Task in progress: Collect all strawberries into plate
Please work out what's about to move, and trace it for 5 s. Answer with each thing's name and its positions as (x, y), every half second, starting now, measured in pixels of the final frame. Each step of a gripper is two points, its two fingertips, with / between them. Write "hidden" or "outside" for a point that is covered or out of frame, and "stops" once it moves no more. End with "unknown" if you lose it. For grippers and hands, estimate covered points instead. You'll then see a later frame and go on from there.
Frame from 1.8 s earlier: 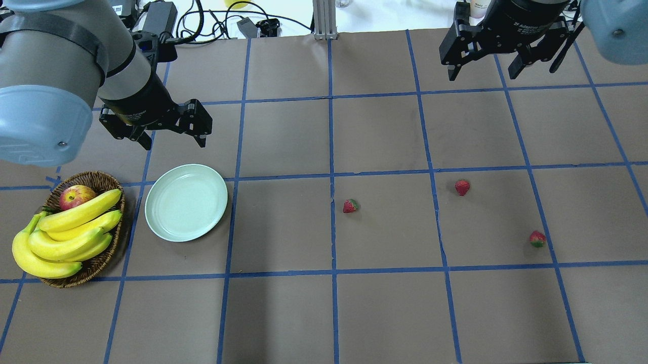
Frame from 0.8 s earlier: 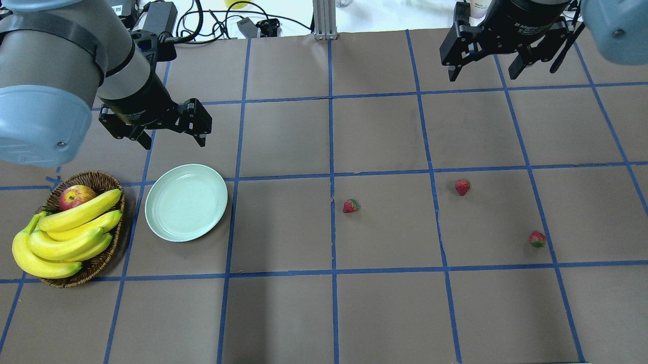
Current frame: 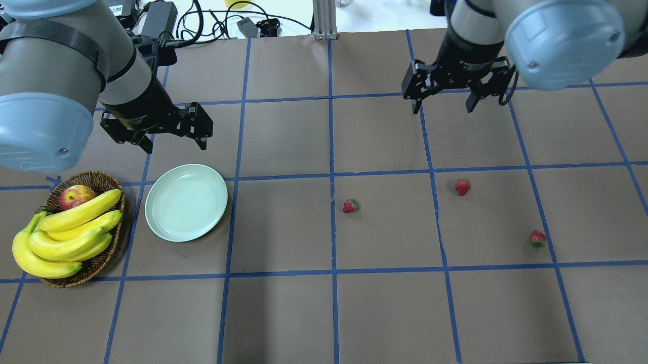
red strawberry: (350, 206) (350, 206) (350, 206) (350, 206) (350, 206) (349, 203) (322, 203) (290, 209) (275, 214) stops
robot's left gripper: (154, 150)/(203, 146) (155, 150)/(204, 146) (156, 154)/(205, 150) (156, 156)/(205, 152) (155, 156)/(204, 153) (154, 155)/(203, 152) (149, 152)/(199, 149) (143, 152)/(192, 147) (136, 152)/(184, 146) (184, 156)/(227, 147) (230, 177)/(267, 172)
robot's right gripper: (415, 112)/(464, 111) (365, 182)/(407, 183) (347, 205)/(385, 208) (341, 203)/(376, 206) (342, 204)/(369, 206) (343, 202)/(356, 203) (303, 195)/(316, 198) (267, 198)/(281, 201) (265, 196)/(301, 204) (329, 160)/(368, 165) (402, 158)/(442, 161)

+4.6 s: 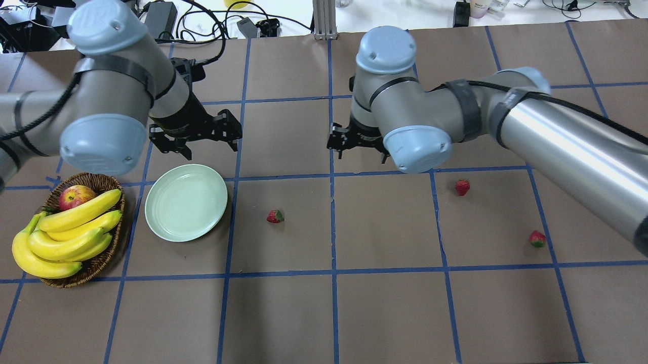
red strawberry: (275, 216) (275, 216) (275, 216) (275, 216) (275, 216) (274, 212) (268, 197) (227, 162) (184, 160) (177, 181) (169, 203)
robot's left gripper: (193, 157)/(234, 148) (233, 181)/(270, 176) (244, 206)/(280, 202) (251, 215)/(286, 210) (259, 218)/(287, 214) (265, 219)/(281, 217) (264, 204)/(278, 202) (216, 155)/(231, 152) (176, 164)/(191, 163) (164, 169)/(192, 166) (128, 142)/(170, 139)
robot's right gripper: (341, 156)/(380, 161) (410, 161)/(450, 163) (437, 179)/(474, 181) (439, 191)/(470, 195) (448, 192)/(460, 194) (445, 188)/(466, 191) (442, 179)/(469, 181) (445, 180)/(470, 182) (447, 182)/(470, 184) (448, 191)/(470, 192) (454, 187)/(466, 188)

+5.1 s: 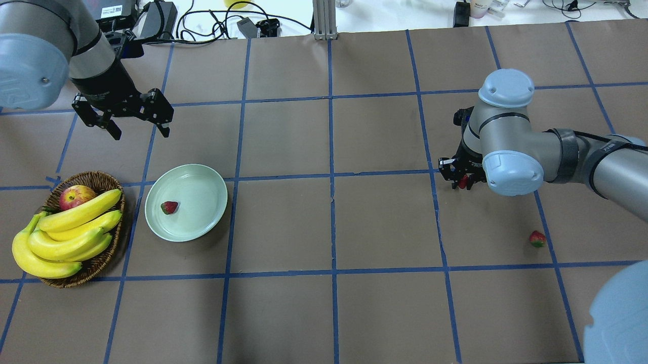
red strawberry: (464, 181) (401, 186) (326, 197) (309, 209) (293, 222) stops
robot's left gripper: (122, 137)/(167, 134) (128, 128)/(178, 119) (135, 135)/(185, 128) (138, 144)/(188, 136) (141, 147)/(190, 139) (139, 155)/(188, 146) (177, 164)/(220, 153) (240, 187)/(280, 179) (271, 215)/(307, 205) (279, 231)/(315, 222) (288, 239)/(309, 234)
robot's right gripper: (454, 186)/(466, 187) (399, 190)/(410, 190) (316, 199)/(328, 201) (285, 201)/(298, 203) (288, 192)/(324, 197) (374, 190)/(414, 187) (459, 200)/(503, 198) (495, 220)/(538, 220) (523, 241)/(565, 243) (520, 240)/(560, 242) (520, 239)/(557, 241)

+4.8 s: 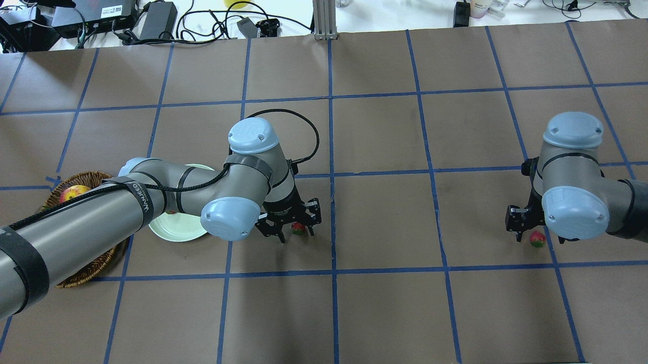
red strawberry: (299, 226) (295, 215) hidden hidden hidden (195, 214) stops
red strawberry: (537, 239) (538, 239) (526, 224) (512, 208) (457, 194) (355, 188) (293, 196) (282, 199) stops
robot's left gripper: (283, 239)/(312, 232) (294, 230)/(305, 227) (268, 189)/(279, 186) (197, 169)/(208, 166) (185, 184)/(196, 182) (148, 172)/(188, 162) (124, 160)/(170, 149) (125, 160)/(171, 148) (163, 150)/(206, 136) (227, 149)/(265, 142) (251, 182)/(287, 180)
robot's right gripper: (519, 239)/(559, 241) (527, 242)/(549, 243) (530, 243)/(545, 244) (530, 227)/(545, 227) (449, 193)/(462, 193) (342, 191)/(354, 193) (285, 198)/(297, 201) (274, 198)/(300, 204) (302, 174)/(342, 182) (385, 140)/(430, 142) (417, 120)/(472, 120)

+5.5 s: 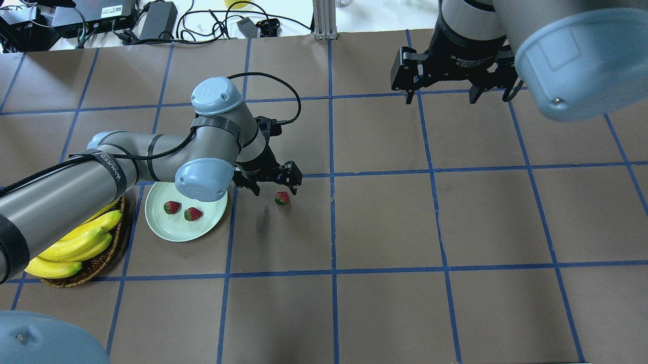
red strawberry: (281, 198) (281, 198) hidden hidden hidden (211, 209) stops
robot's left gripper: (260, 193)/(294, 192) (267, 201)/(298, 201) (279, 204)/(289, 204) (249, 171)/(260, 171) (184, 171)/(194, 170) (171, 186)/(188, 185) (142, 160)/(180, 155) (107, 121)/(153, 110) (121, 109)/(173, 103) (133, 108)/(186, 102) (133, 109)/(186, 103)
robot's right gripper: (410, 99)/(468, 99) (415, 94)/(471, 92) (422, 94)/(479, 93) (428, 91)/(485, 90) stops

